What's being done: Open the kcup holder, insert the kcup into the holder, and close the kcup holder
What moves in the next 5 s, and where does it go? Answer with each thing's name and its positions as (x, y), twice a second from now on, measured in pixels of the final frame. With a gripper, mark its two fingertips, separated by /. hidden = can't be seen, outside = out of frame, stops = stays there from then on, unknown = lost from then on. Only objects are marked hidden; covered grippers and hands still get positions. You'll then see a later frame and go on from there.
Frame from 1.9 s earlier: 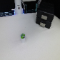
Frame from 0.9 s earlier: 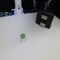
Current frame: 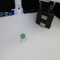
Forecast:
black K-cup holder drawer with silver handle: (45, 16) (45, 16) (45, 16) (45, 16) (45, 16) (45, 16) (45, 17) (45, 18) (44, 20) (44, 21) (43, 23)
white robot gripper with teal finger pads: (41, 9)/(49, 12) (42, 12)/(50, 15) (41, 15)/(49, 18) (41, 18)/(49, 21) (41, 18)/(48, 21) (41, 17)/(47, 20) (41, 18)/(47, 21) (40, 21)/(46, 24) (39, 24)/(46, 27) (38, 27)/(45, 30) (37, 29)/(45, 34)

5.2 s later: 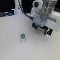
white robot gripper with teal finger pads: (37, 30)/(45, 34) (35, 28)/(42, 35) (34, 26)/(40, 35) (32, 25)/(37, 35) (29, 26)/(33, 36) (26, 29)/(28, 38) (24, 31)/(24, 41) (23, 34)/(23, 43) (23, 36)/(22, 43) (23, 36)/(23, 40) (24, 31)/(25, 36)

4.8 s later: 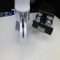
white K-cup with green lid: hidden (27, 28) (33, 18) (39, 11) (43, 10) (45, 11) (45, 13) (45, 15) (45, 16) (45, 15) (44, 16)
white robot gripper with teal finger pads: (23, 34)/(23, 39) (26, 27)/(28, 32) (32, 16)/(35, 20) (38, 10)/(42, 11) (41, 9)/(46, 10) (43, 10)/(48, 12) (43, 12)/(48, 14) (42, 14)/(48, 16) (42, 15)/(48, 16) (42, 14)/(48, 16) (42, 15)/(47, 16)

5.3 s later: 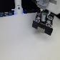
white K-cup with green lid: (44, 17) (45, 15) (44, 17) (44, 19) (44, 19) (44, 20) (44, 20) (44, 20) hidden hidden hidden
white robot gripper with teal finger pads: (41, 16)/(47, 18) (42, 14)/(48, 16) (42, 16)/(47, 18) (41, 18)/(47, 19) (41, 17)/(49, 19) (40, 16)/(49, 19) (39, 16)/(48, 19) (38, 16)/(48, 19) (38, 23)/(48, 27) (37, 28)/(48, 33) (37, 29)/(47, 32)

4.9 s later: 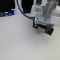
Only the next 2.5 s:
black K-cup holder drawer with silver handle: (43, 23) (44, 22) (44, 20) (45, 19) (45, 17) (45, 16)
white robot gripper with teal finger pads: (37, 29)/(47, 33) (37, 29)/(47, 31) (39, 27)/(48, 28) (41, 25)/(49, 25) (44, 23)/(50, 22) (45, 21)/(51, 20)

